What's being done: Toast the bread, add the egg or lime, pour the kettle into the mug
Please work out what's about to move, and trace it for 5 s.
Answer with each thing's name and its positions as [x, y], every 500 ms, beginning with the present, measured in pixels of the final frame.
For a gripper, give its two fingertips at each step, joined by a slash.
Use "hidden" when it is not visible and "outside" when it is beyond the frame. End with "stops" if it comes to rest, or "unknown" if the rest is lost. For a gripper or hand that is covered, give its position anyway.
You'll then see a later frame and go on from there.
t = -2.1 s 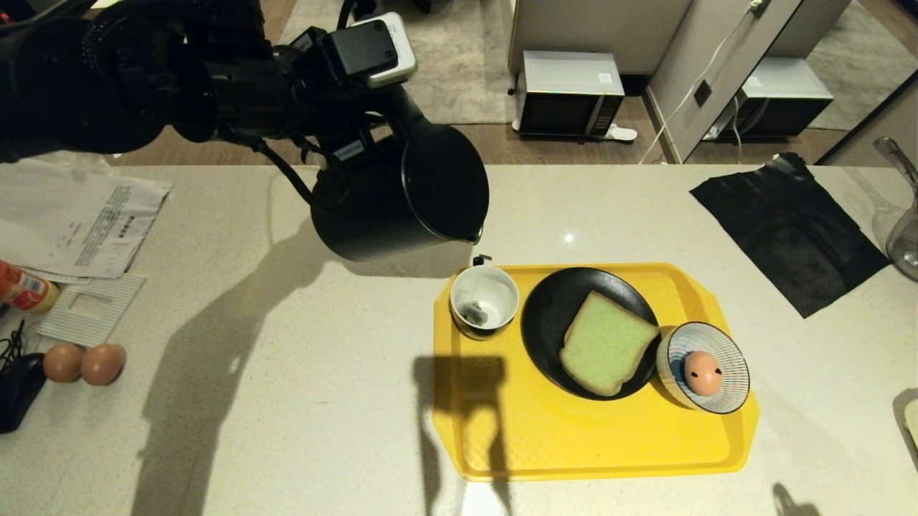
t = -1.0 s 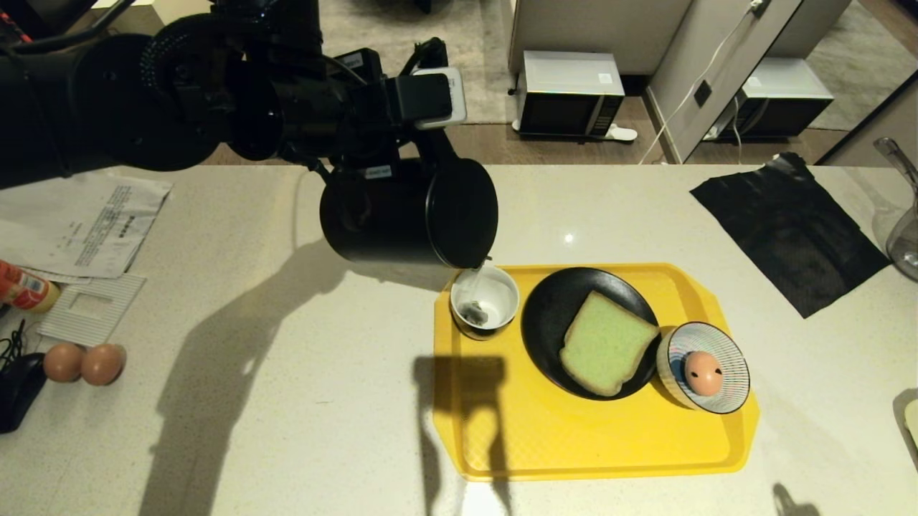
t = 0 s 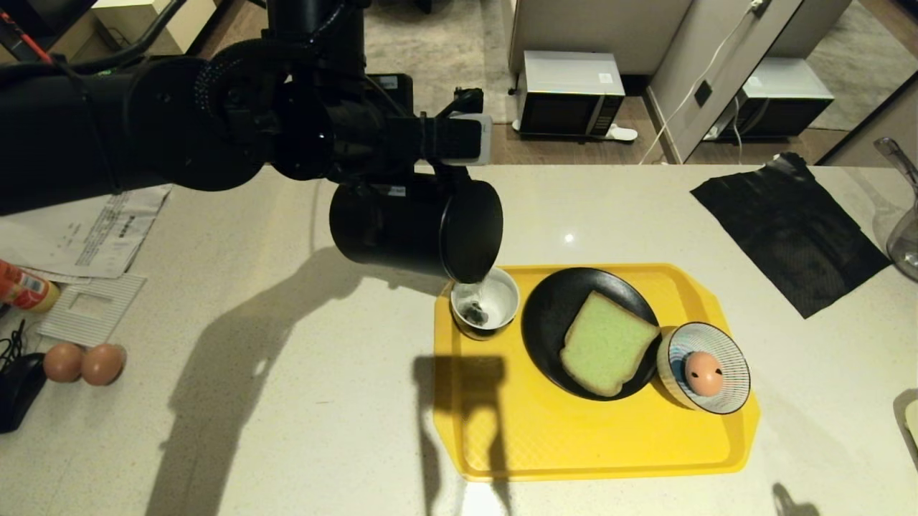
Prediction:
black electric kettle: [417, 224] [421, 226] [419, 220] [405, 202] [373, 199] [341, 196] [356, 200] [345, 194] [344, 199] [356, 199] [362, 198]
robot's left gripper: [429, 110]/[429, 135] [433, 113]/[432, 138] [429, 107]/[430, 133] [404, 80]/[408, 107] [350, 59]/[360, 88] [272, 84]/[292, 107] [278, 123]/[302, 135] [239, 115]/[266, 121] [256, 136]/[281, 138] [276, 146]/[298, 148] [285, 151]/[305, 153]

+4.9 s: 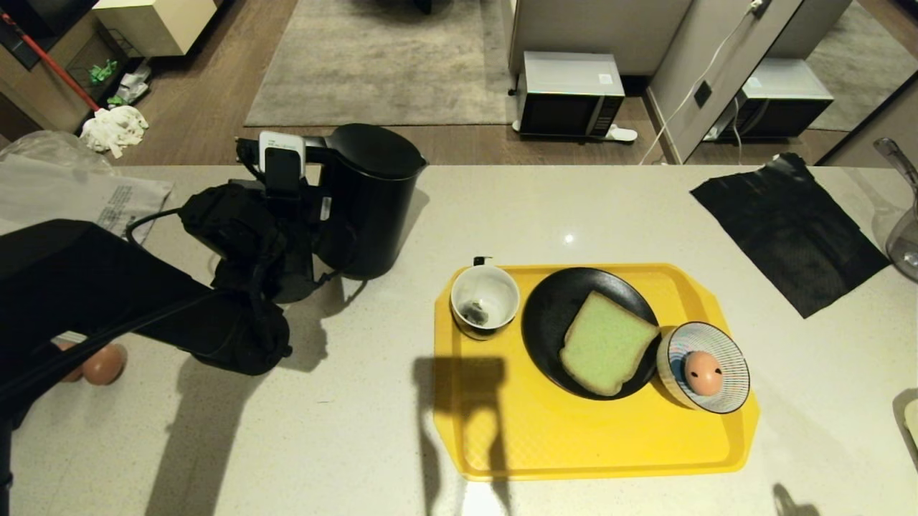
robot's left gripper: [284, 150]/[304, 152] [289, 153]/[311, 155] [279, 162]/[337, 171] [265, 188]/[341, 202] [242, 194]/[307, 203] [204, 133]/[206, 134] [194, 172]/[196, 173] [106, 279]/[107, 280] [12, 222]/[13, 223] outside outside

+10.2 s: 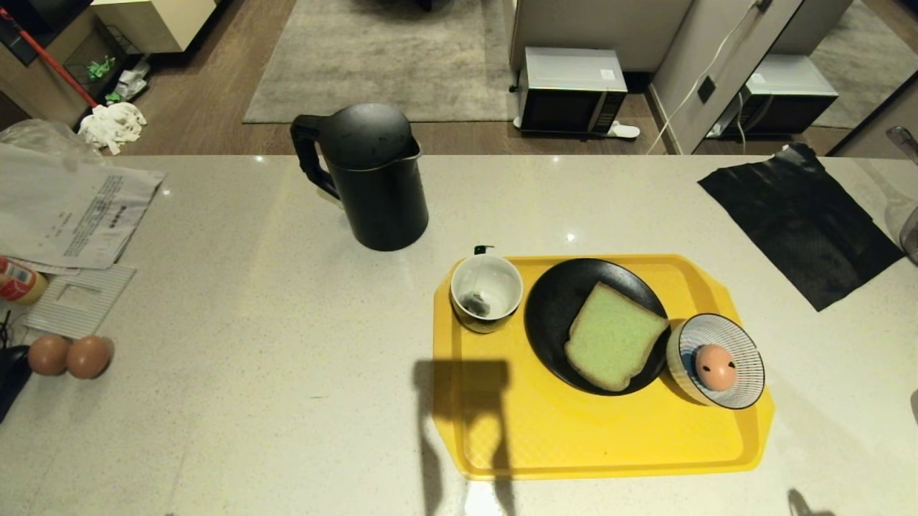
black electric kettle: [369, 175] [368, 171] [367, 168] [374, 183] [379, 192] [381, 196] [379, 188] [376, 177] [373, 163] [371, 153] [370, 152]
yellow tray: [598, 368] [601, 368] [602, 367] [597, 368] [593, 369] [592, 369] [595, 365] [601, 359] [607, 352] [612, 346] [612, 345]
black and white mug: [486, 292] [486, 290] [486, 288] [485, 292] [484, 295] [483, 295] [484, 289] [484, 280] [486, 269] [488, 260] [488, 259]
black plate with bread: [597, 327] [599, 325] [600, 324] [593, 327] [589, 329] [587, 330] [591, 324] [595, 317] [601, 308] [606, 302] [607, 301]
striped bowl with egg: [716, 361] [719, 360] [723, 358] [711, 357] [702, 357] [699, 356] [706, 350] [716, 343] [728, 333] [737, 326] [737, 325]

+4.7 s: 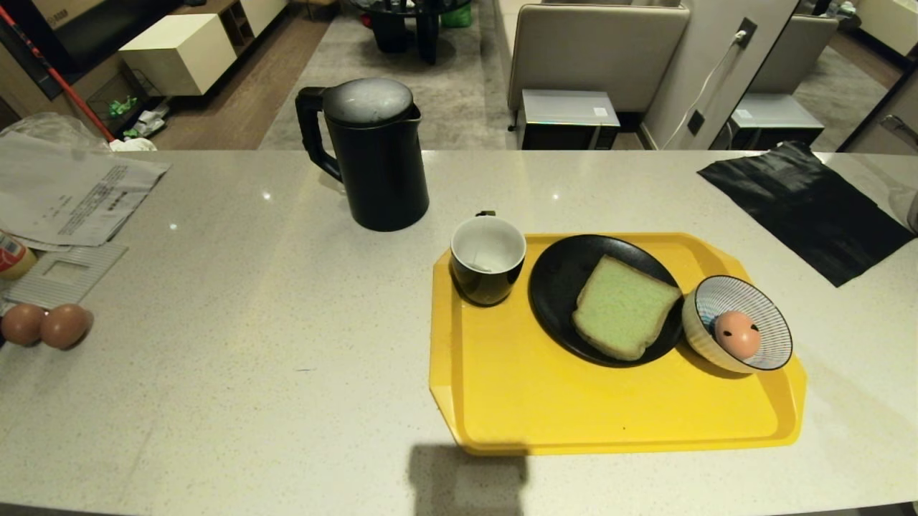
striped bowl with egg: [737, 325] [737, 325] [737, 325] [737, 325] [737, 325] [737, 325] [737, 325] [735, 324] [730, 316] [728, 309] [729, 307]
robot's right gripper: outside outside outside [885, 494]/[887, 493] [836, 483]/[837, 482] [823, 489]/[824, 488] [777, 484]/[778, 483] [737, 453]/[738, 452] [727, 446]/[728, 445] [718, 442]/[719, 441] [716, 446]/[717, 445]

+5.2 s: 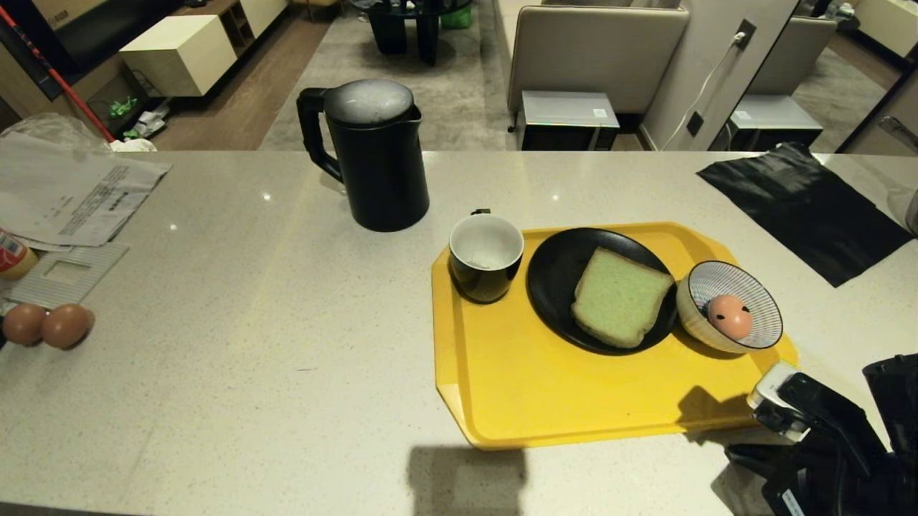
robot's right gripper: [727, 459]/[728, 458] [760, 459]/[761, 459] [855, 414]/[857, 413] outside outside outside outside outside outside outside outside

